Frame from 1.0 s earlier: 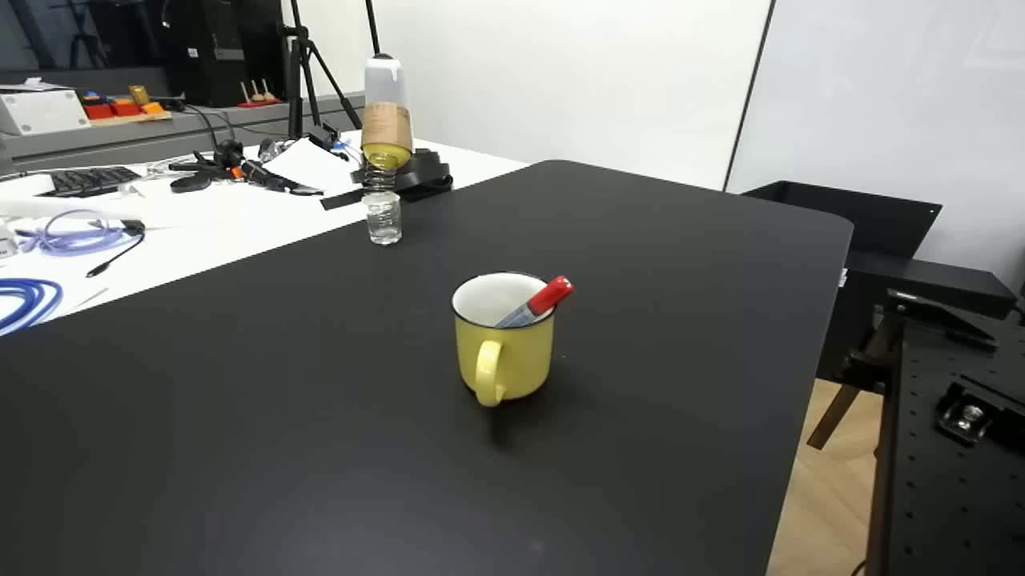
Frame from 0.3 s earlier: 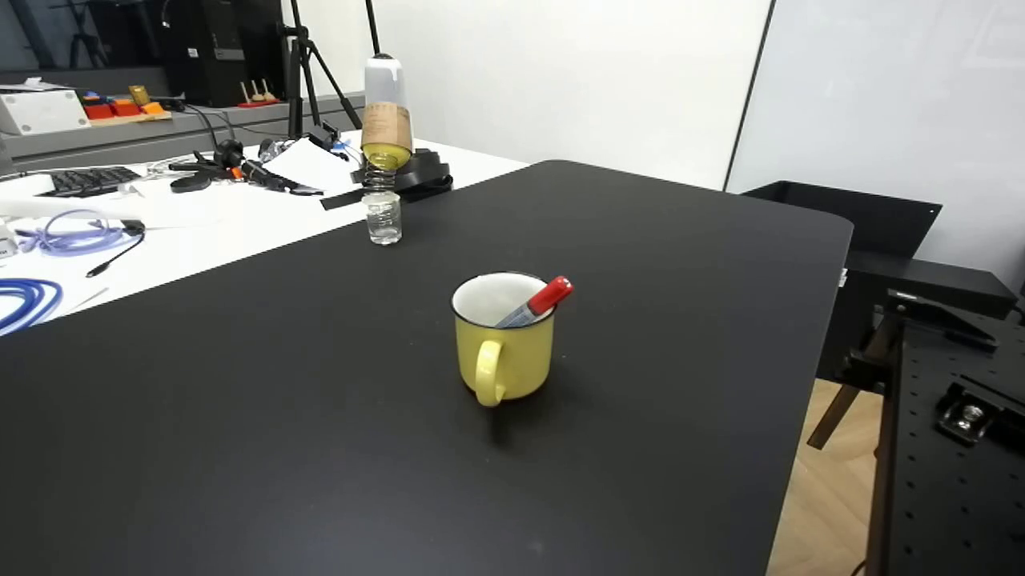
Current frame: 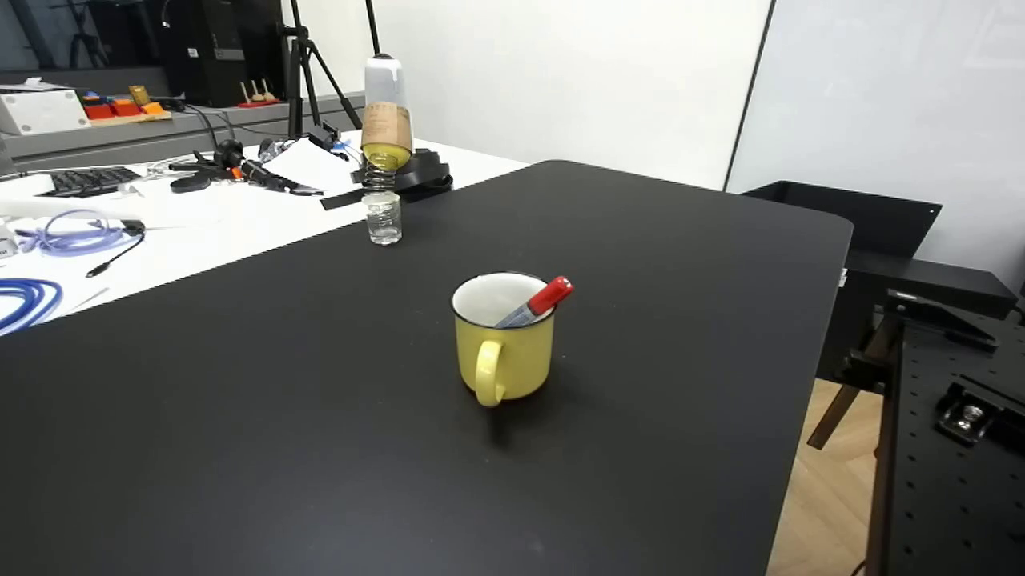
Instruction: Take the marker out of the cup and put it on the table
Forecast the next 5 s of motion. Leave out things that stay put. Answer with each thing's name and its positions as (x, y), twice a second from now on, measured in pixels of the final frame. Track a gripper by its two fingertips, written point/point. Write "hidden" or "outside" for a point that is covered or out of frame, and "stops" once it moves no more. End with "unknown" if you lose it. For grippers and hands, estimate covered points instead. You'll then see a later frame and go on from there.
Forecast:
gray marker with red cap: (520, 320) (520, 320) (520, 320) (520, 320) (520, 320) (520, 320) (520, 320) (520, 321) (520, 319) (527, 284) (572, 188)
gripper: outside (730, 44)/(693, 16) (705, 119)/(674, 108) (660, 119)/(614, 116) (623, 219)/(570, 238) (623, 276)/(565, 301) (601, 283)/(535, 304) (585, 288)/(537, 301) (566, 292)/(548, 296) (563, 252)/(547, 253) (627, 134)/(612, 128)

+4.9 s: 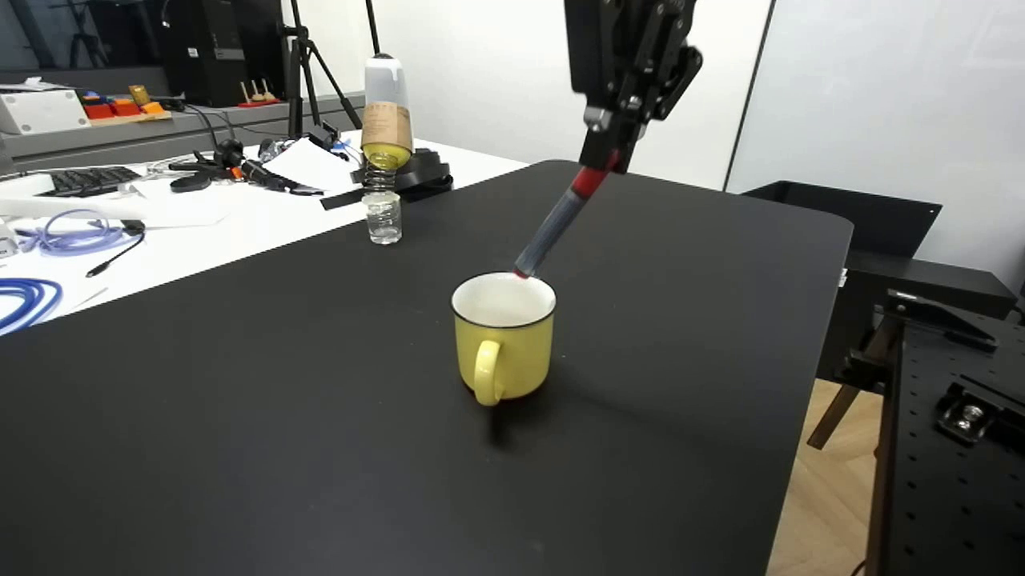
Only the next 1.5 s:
gray marker with red cap: (567, 211) (586, 126) (565, 169) (540, 222)
gripper: (609, 172)/(593, 169) (636, 81)/(622, 74) (611, 156)/(597, 154) (587, 219)/(573, 220)

